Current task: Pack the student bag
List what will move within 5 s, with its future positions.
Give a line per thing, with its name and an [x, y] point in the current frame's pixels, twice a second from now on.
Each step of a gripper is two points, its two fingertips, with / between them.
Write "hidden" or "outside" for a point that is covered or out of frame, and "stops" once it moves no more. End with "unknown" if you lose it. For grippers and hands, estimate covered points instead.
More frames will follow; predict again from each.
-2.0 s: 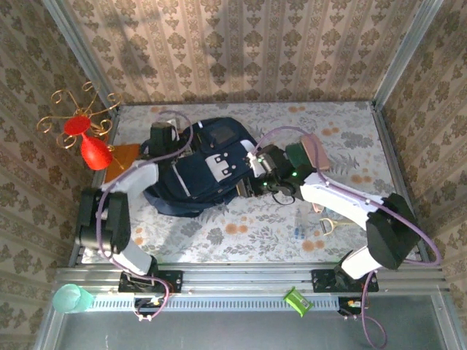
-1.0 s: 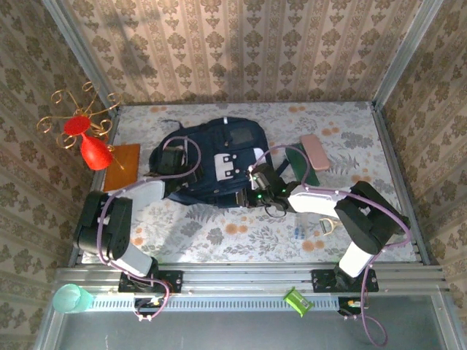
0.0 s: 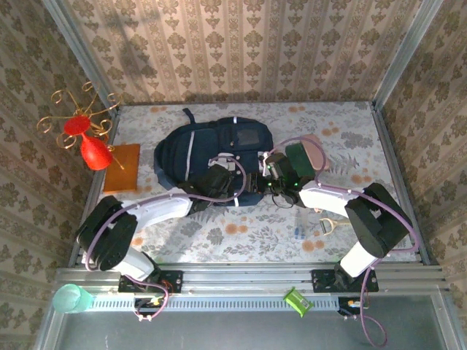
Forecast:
robot's left gripper: [213, 184]/[230, 188] [216, 183]/[229, 187] [216, 180]/[223, 183] [212, 181]/[222, 184] [214, 183]/[224, 186] [216, 184]/[225, 187] [218, 185]/[226, 188] [219, 184]/[221, 185] [218, 182]/[218, 182] [210, 182]/[210, 182] [198, 181]/[198, 181]

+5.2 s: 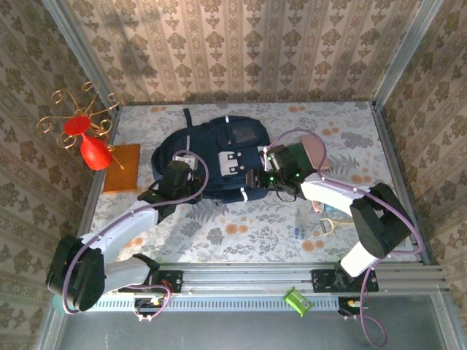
navy blue backpack: [212, 159] [217, 160] [217, 160] [213, 159] [216, 160] [218, 161] [221, 162] [225, 163] stops
robot's left gripper: [203, 179]/[203, 179] [209, 180]/[210, 180] [210, 180]/[210, 180] [196, 177]/[196, 177] [199, 177]/[200, 177] [208, 181]/[208, 181] [204, 180]/[204, 180] [194, 174]/[194, 174] [207, 189]/[215, 191] [211, 194]/[219, 195] [212, 196]/[220, 198]
robot's right gripper: [249, 171]/[260, 172] [229, 190]/[239, 181] [228, 184]/[233, 177] [243, 177]/[244, 177] [232, 180]/[240, 172] [212, 182]/[219, 172] [216, 177]/[216, 177] [226, 181]/[227, 180] stops

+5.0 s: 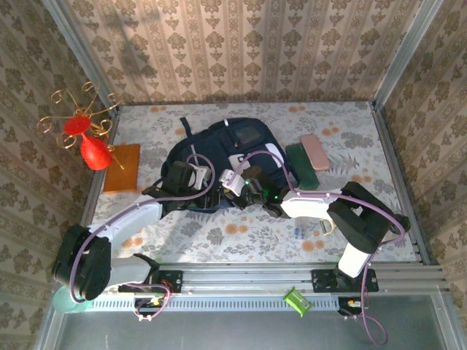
robot's left gripper: [212, 196]/[220, 198] [214, 195]/[220, 196] [217, 194]/[217, 194] [209, 193]/[209, 193] [208, 193]/[208, 193] [209, 196]/[209, 196] [212, 196]/[212, 196] [213, 197]/[213, 197] [211, 197]/[211, 197] [211, 194]/[211, 194] [217, 190]/[217, 190]
robot's right gripper: [226, 182]/[227, 181] [228, 182]/[228, 182] [227, 181]/[227, 180] [228, 179]/[228, 179] [231, 183]/[236, 177] [232, 180]/[243, 176] [242, 181]/[256, 185] [244, 178]/[254, 185] [253, 175]/[253, 176] [256, 170]/[256, 170] [258, 169]/[259, 169]

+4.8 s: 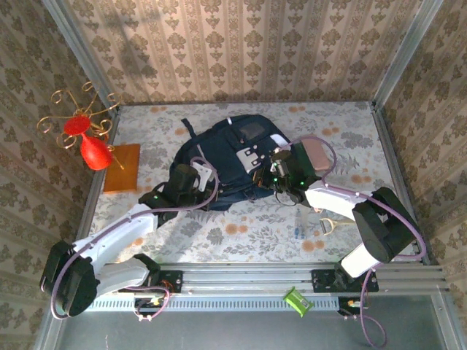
robot's left gripper: [218, 193]/[218, 193] [220, 195]/[220, 195] [221, 196]/[223, 197] [221, 196]/[225, 198] [224, 197]/[224, 198] [217, 189]/[217, 189] [214, 187]/[214, 187] [220, 191]/[220, 191] [225, 189]/[226, 189] [229, 189]/[229, 189] [211, 188]/[211, 188]

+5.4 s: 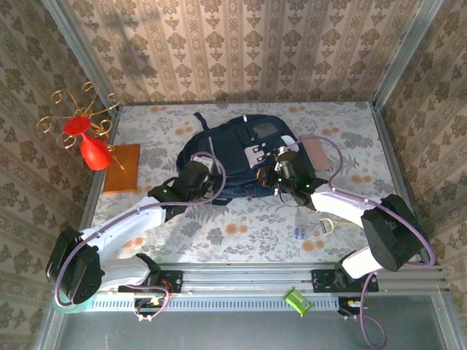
navy blue backpack: [240, 158] [243, 156] [234, 157] [226, 158] [231, 159] [235, 159] [232, 160] stops
robot's left gripper: [209, 182]/[209, 182] [196, 175]/[196, 175] [195, 178]/[195, 178] [215, 190]/[215, 190] [219, 191]/[219, 191] [192, 182]/[192, 182] [200, 185]/[200, 185] [211, 190]/[211, 190] [206, 189]/[206, 189] [185, 173]/[185, 173] [174, 166]/[184, 166]
robot's right gripper: [264, 165]/[264, 166] [270, 162]/[270, 162] [267, 158]/[268, 158] [258, 160]/[276, 165] [237, 185]/[245, 189] [270, 179]/[271, 179] [267, 172]/[283, 181] [250, 191]/[267, 199] [267, 191]/[269, 192] [283, 180]/[284, 181] [278, 182]/[279, 183]

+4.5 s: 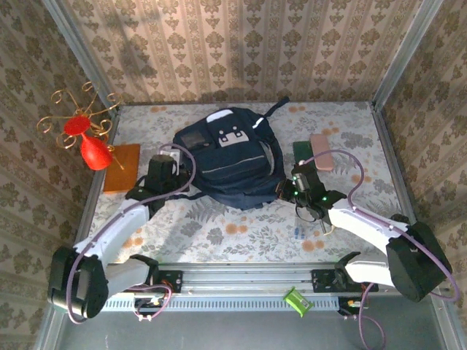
navy blue backpack: [232, 158] [231, 160] [229, 162] [229, 162] [228, 162] stops
dark green pencil case: [306, 164] [306, 164] [306, 164] [306, 164] [306, 164] [306, 164] [305, 164] [303, 163] [281, 166] [240, 164] [228, 153]
robot's left gripper: [185, 172]/[185, 172] [174, 166]/[184, 166] [223, 168]/[240, 182] [233, 174]/[246, 190] [232, 162]/[232, 162] [209, 144]/[210, 144] [210, 143]/[211, 144] [210, 143]/[211, 144] [209, 141]/[210, 142] [213, 132]/[213, 132] [215, 126]/[215, 126]
robot's right gripper: [283, 180]/[284, 181] [278, 183]/[279, 183] [272, 192]/[273, 192] [272, 192]/[273, 192] [271, 191]/[272, 192] [265, 175]/[285, 176] [301, 167]/[326, 171] [298, 169]/[313, 171] [281, 169]/[297, 171] [234, 174]/[249, 175] [220, 154]/[236, 159]

